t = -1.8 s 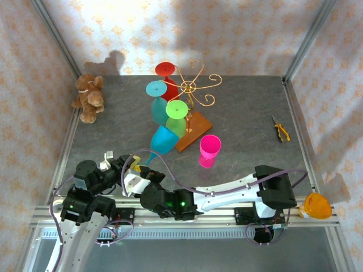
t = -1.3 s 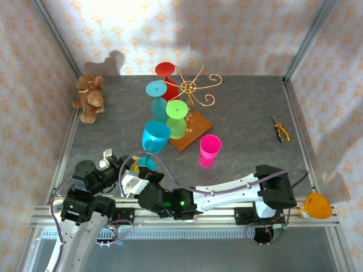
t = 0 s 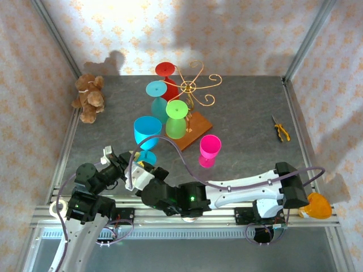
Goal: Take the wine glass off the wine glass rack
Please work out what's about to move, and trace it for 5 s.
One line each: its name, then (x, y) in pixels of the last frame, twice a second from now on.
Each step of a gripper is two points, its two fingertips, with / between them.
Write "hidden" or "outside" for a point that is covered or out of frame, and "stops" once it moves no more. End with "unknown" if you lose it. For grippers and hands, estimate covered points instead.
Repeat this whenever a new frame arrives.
blue plastic wine glass: (147, 137) (147, 138) (151, 143) (151, 144) (151, 144) (151, 144) (150, 148) (152, 149) (157, 152) (167, 159) (176, 165)
robot's left gripper: (139, 154)/(139, 154) (139, 153)/(139, 153) (139, 155)/(139, 155) (137, 154)/(137, 154) (137, 154)/(137, 154) (136, 154)/(136, 154) (134, 155)/(134, 153) (134, 159)/(135, 153) (132, 161)/(134, 153) (128, 163)/(131, 156) (126, 161)/(130, 153)
robot's right gripper: (136, 167)/(138, 163) (140, 171)/(148, 163) (171, 153)/(184, 147) (167, 137)/(178, 137) (157, 140)/(168, 141) (162, 141)/(163, 141) (166, 143)/(167, 143) (168, 146)/(168, 146) (173, 147)/(174, 148) (182, 154)/(182, 154) (189, 160)/(189, 160)

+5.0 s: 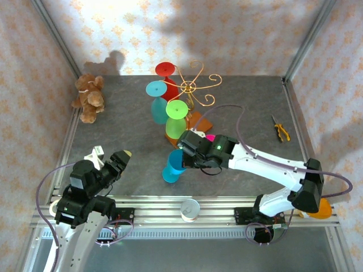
blue plastic wine glass: (176, 165) (183, 163) (184, 162) stops
robot's left gripper: (126, 161)/(130, 153) (126, 160)/(130, 153) (126, 159)/(130, 152) (126, 159)/(130, 152) (126, 159)/(131, 152) (126, 159)/(131, 152) (127, 156)/(131, 148) (127, 140)/(133, 132) (126, 137)/(132, 129) stops
robot's right gripper: (189, 160)/(189, 160) (195, 158)/(196, 158) (197, 155)/(197, 155) (196, 155)/(197, 155) (194, 154)/(197, 154) (192, 152)/(198, 152) (201, 135)/(209, 137) (197, 108)/(204, 113) (185, 107)/(191, 112) (184, 109)/(188, 112) (184, 109)/(188, 112)

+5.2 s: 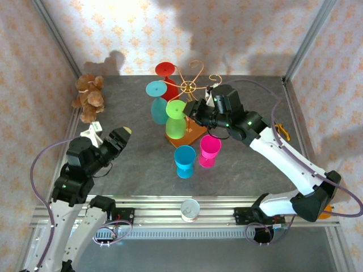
green plastic wine glass: (176, 120) (180, 118) (179, 119) (177, 118) (176, 115) (182, 111) (188, 111) (195, 120) (188, 134) (165, 150) (155, 154)
robot's left gripper: (125, 137)/(130, 130) (125, 137)/(130, 130) (124, 137)/(129, 130) (124, 137)/(129, 130) (124, 137)/(129, 130) (124, 138)/(129, 130) (124, 138)/(129, 130) (121, 142)/(126, 134) (109, 151)/(116, 142) (102, 173)/(108, 164) (105, 185)/(110, 174)
robot's right gripper: (184, 109)/(186, 112) (183, 108)/(184, 109) (182, 108)/(183, 109) (181, 107)/(182, 107) (178, 103)/(178, 103) (182, 100)/(182, 100) (192, 98)/(192, 98) (200, 107)/(200, 107) (196, 124)/(196, 124) (159, 153)/(159, 152) (145, 175)/(145, 175)

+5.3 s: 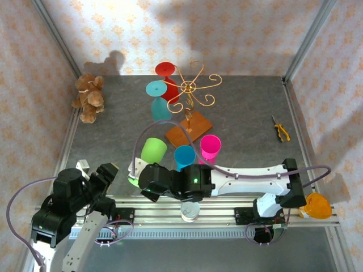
green plastic wine glass: (150, 157) (154, 141) (149, 136) (149, 133) (149, 134) (149, 134) (149, 135) (150, 134) (151, 134) (150, 134) (150, 139)
robot's left gripper: (111, 179)/(117, 168) (123, 170)/(129, 159) (133, 161)/(136, 152) (135, 154)/(136, 152) (136, 151)/(136, 151) (137, 151)/(137, 150) (138, 147)/(138, 147) (140, 146)/(140, 146) (140, 146)/(140, 146) (139, 146)/(139, 146) (136, 147)/(139, 143)
robot's right gripper: (142, 179)/(142, 178) (144, 166)/(144, 166) (138, 163)/(138, 163) (136, 161)/(136, 160) (127, 157)/(133, 149) (133, 140)/(144, 132) (170, 124)/(182, 122) (166, 128)/(176, 130) (160, 129)/(167, 131) (163, 130)/(164, 130) (165, 133)/(165, 133)

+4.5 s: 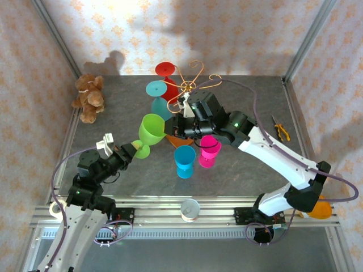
green plastic wine glass: (150, 134) (150, 139) (154, 138) (166, 144) (181, 152) (205, 166) (212, 172) (210, 171) stops
robot's left gripper: (139, 146)/(139, 146) (136, 147)/(139, 143) (135, 147)/(139, 141) (132, 145)/(136, 138) stops
robot's right gripper: (163, 130)/(164, 130) (165, 133)/(165, 133) (172, 134)/(172, 134) (179, 138)/(179, 138) (199, 145)/(200, 145) (223, 161)/(223, 161) (229, 168)/(229, 168) (223, 166)/(224, 166) (220, 165)/(221, 165) stops

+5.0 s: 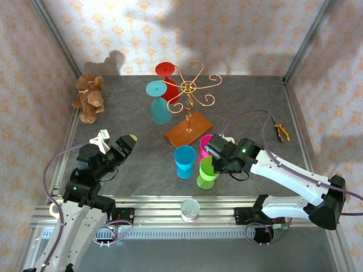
teal plastic wine glass: (159, 103) (159, 103) (159, 103) (159, 103) (159, 103) (159, 103) (159, 103) (159, 103) (157, 102) (153, 101) (154, 98)
robot's left gripper: (130, 145)/(136, 138) (130, 145)/(136, 138) (131, 145)/(137, 137) (132, 111)/(138, 102) (140, 97)/(145, 88) (146, 91)/(150, 85) (149, 89)/(151, 84) (150, 87)/(151, 84) (149, 85)/(150, 84) (149, 83)/(149, 83) (147, 80)/(147, 80)
robot's right gripper: (219, 166)/(223, 166) (215, 163)/(223, 163) (215, 150)/(223, 151) (214, 132)/(223, 133) (208, 123)/(216, 125) (207, 121)/(215, 123) stops

